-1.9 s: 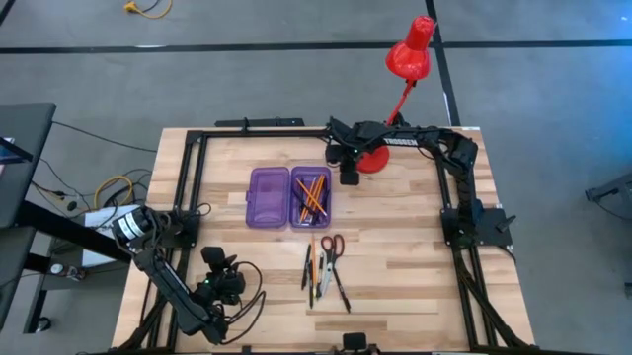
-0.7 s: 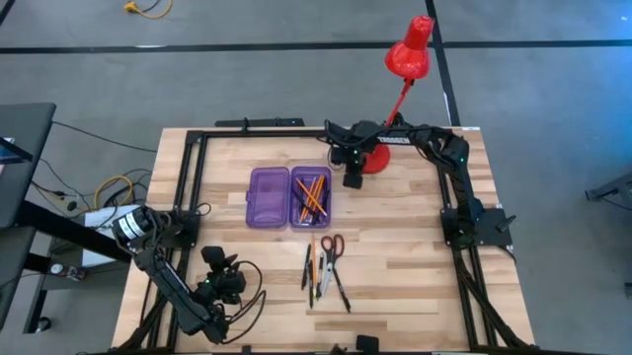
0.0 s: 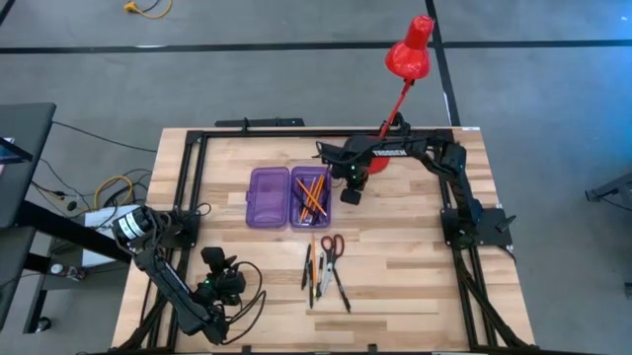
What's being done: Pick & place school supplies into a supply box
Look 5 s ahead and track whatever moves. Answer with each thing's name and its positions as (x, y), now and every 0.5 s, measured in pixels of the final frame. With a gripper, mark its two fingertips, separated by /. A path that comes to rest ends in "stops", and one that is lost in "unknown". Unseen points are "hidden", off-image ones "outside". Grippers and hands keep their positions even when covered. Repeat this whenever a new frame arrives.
light wooden pencil: (329, 177) hidden hidden hidden hidden (373, 246) hidden hidden hidden hidden hidden
robot's right gripper: (357, 189)/(357, 189) (365, 209)/(365, 209) (369, 227)/(369, 226) (372, 246)/(372, 246) (371, 249)/(372, 245) (376, 255)/(377, 253) (386, 273)/(386, 272) (387, 285)/(388, 284) (381, 291)/(381, 289) (371, 297)/(372, 294) (370, 299)/(371, 293)

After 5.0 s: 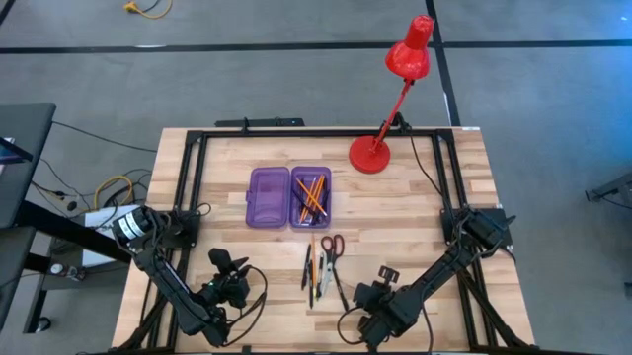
light wooden pencil: hidden hidden hidden hidden hidden hidden (367, 250) (330, 217) hidden (310, 200) (310, 201)
grey and black pen: (342, 290) (341, 291) (341, 291) (331, 295) (324, 298) stops
robot's right gripper: (370, 299)/(371, 293) (366, 297)/(368, 290) (363, 297)/(365, 290) (364, 299)/(365, 296) (366, 295)/(366, 295) (373, 279)/(373, 279) (369, 247)/(369, 247) (335, 219)/(335, 219) (309, 192)/(309, 192) stops

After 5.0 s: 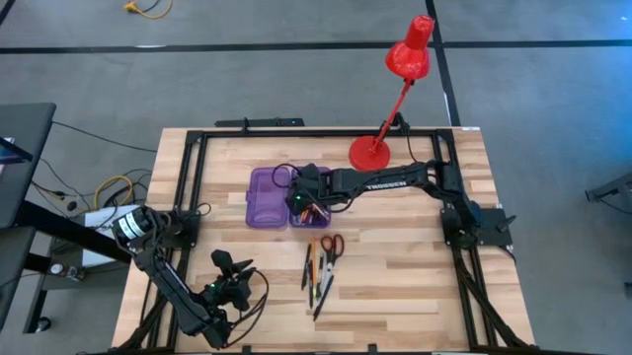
grey and black pen: (324, 298) (324, 298) (324, 298) (324, 298) (324, 298) (324, 298) (326, 298) (331, 300) (337, 305) stops
robot's left gripper: (253, 260)/(255, 265) (253, 260)/(255, 265) (265, 266)/(266, 271) (297, 269)/(297, 276) (309, 271)/(310, 277) (307, 268)/(309, 274) (310, 266)/(311, 272) (311, 271)/(312, 277) (305, 266)/(306, 273) (299, 256)/(301, 262) (305, 257)/(306, 264)
robot's right gripper: (305, 191)/(309, 189) (307, 214)/(309, 209) (325, 246)/(327, 242) (359, 262)/(362, 258) (372, 279)/(375, 274) (380, 278)/(383, 274) stops

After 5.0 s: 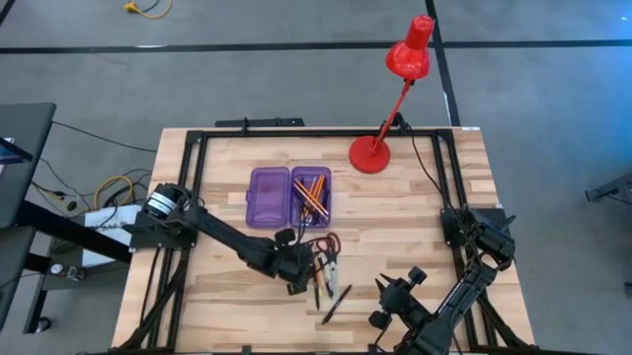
black pen: hidden hidden hidden (269, 257) (264, 255) (279, 243) (305, 222) (308, 201) (310, 187) stops
robot's left gripper: (305, 257)/(306, 264) (301, 260)/(302, 266) (275, 259)/(275, 260) (255, 257)/(255, 258) (253, 254)/(253, 255) (271, 243)/(271, 243) (306, 226)/(306, 227) (303, 200)/(304, 201) (303, 198)/(305, 202) (303, 209)/(306, 217) (284, 259)/(285, 267)
robot's right gripper: (377, 278)/(381, 274) (377, 279)/(380, 274) (376, 280)/(379, 275) (375, 280)/(379, 275) (369, 273)/(372, 269) (365, 272)/(368, 268) (364, 276)/(368, 271) (364, 277)/(368, 273) (365, 277)/(368, 272) (364, 277)/(367, 272) (341, 292)/(341, 286)

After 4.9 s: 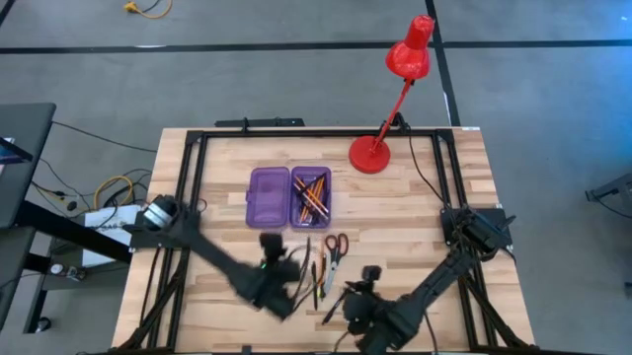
grey and black pen: (337, 305) (337, 305) (338, 302) (346, 295) (363, 285) (368, 270) (348, 245) (316, 206) (309, 197) stops
robot's left gripper: (288, 247)/(289, 255) (265, 282)/(267, 290) (252, 285)/(255, 293) (251, 285)/(254, 293) (253, 284)/(256, 292) (254, 284)/(257, 293) (254, 285)/(257, 293) (251, 288)/(254, 296) (249, 290)/(252, 298) (250, 289)/(252, 298) (255, 285)/(258, 293)
robot's right gripper: (345, 287)/(347, 281) (341, 312)/(339, 307) (338, 310)/(336, 304) (349, 296)/(349, 294) (363, 286)/(363, 286) (372, 265)/(372, 265) (345, 244)/(345, 244) (304, 207)/(304, 207) (308, 195)/(308, 195) (306, 196)/(310, 192) (320, 239)/(322, 232)

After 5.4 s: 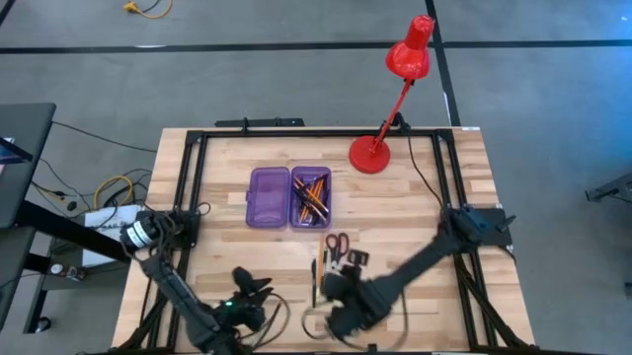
black pen: (314, 283) (314, 283) hidden hidden hidden hidden hidden (286, 261) (282, 257) hidden hidden
robot's left gripper: (271, 279)/(272, 286) (306, 282)/(301, 288) (318, 275)/(312, 280) (324, 275)/(317, 280) (314, 264)/(309, 270) (301, 252)/(298, 260) (299, 257)/(298, 263) (288, 269)/(288, 270) (291, 258)/(291, 258) (308, 219)/(308, 219) (318, 189)/(318, 190)
robot's right gripper: (336, 278)/(338, 270) (359, 310)/(362, 302) (368, 324)/(372, 315) (371, 320)/(374, 312) (372, 316)/(376, 309) (372, 318)/(375, 310) (372, 320)/(375, 312) (371, 321)/(375, 312) (367, 315)/(370, 307) stops

